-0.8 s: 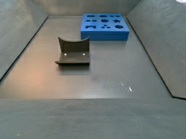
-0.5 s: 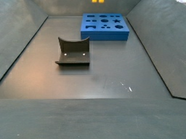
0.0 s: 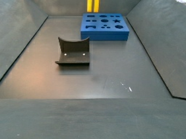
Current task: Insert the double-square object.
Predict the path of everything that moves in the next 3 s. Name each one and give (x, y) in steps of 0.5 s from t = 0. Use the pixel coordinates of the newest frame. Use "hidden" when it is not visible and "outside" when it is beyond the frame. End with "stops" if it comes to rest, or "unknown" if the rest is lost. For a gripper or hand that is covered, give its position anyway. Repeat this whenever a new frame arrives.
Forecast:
yellow double-square peg: (93, 6) (88, 8) (89, 8) (91, 10) stops

